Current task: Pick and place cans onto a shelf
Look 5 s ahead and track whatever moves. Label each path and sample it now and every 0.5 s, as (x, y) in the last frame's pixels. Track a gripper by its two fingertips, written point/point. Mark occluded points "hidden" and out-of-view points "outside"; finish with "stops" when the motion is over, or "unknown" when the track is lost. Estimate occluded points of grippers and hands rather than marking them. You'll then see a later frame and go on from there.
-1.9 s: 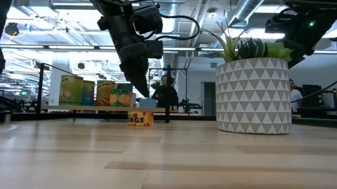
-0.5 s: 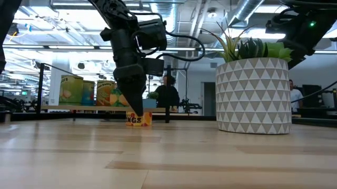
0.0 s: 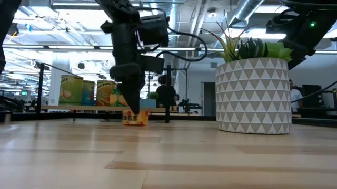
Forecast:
short orange and yellow can: (135, 118) (140, 94) (142, 98) (145, 101) stops
robot's left gripper: (138, 115)/(137, 115) (140, 91)/(140, 91) (146, 92)/(146, 92) (149, 92)/(148, 92) (146, 91)/(146, 92) (120, 63)/(120, 63) (115, 46)/(114, 46) (106, 44)/(105, 44) (95, 40)/(94, 39) (106, 51)/(105, 49) (108, 53)/(107, 50)
robot's right gripper: (272, 77)/(272, 77) (272, 78)/(273, 77) (273, 78)/(273, 78) (273, 79)/(274, 78) (275, 80)/(275, 80) (275, 80)/(276, 80) (277, 79)/(277, 79) (277, 70)/(277, 69) (261, 35)/(261, 36) (265, 8)/(264, 9) (272, 33)/(270, 34)

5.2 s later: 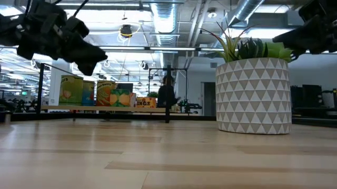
robot's left gripper: (107, 55)/(105, 53) (102, 61)/(100, 59) (91, 55)/(88, 51) (80, 52)/(77, 49) (78, 46)/(75, 43) (80, 49)/(77, 46) (80, 49)/(77, 46) (80, 48)/(77, 46) (82, 49)/(79, 47) (81, 40)/(78, 37) (81, 40)/(77, 37)
robot's right gripper: (276, 34)/(275, 36) (276, 44)/(274, 45) (269, 53)/(268, 54) stops

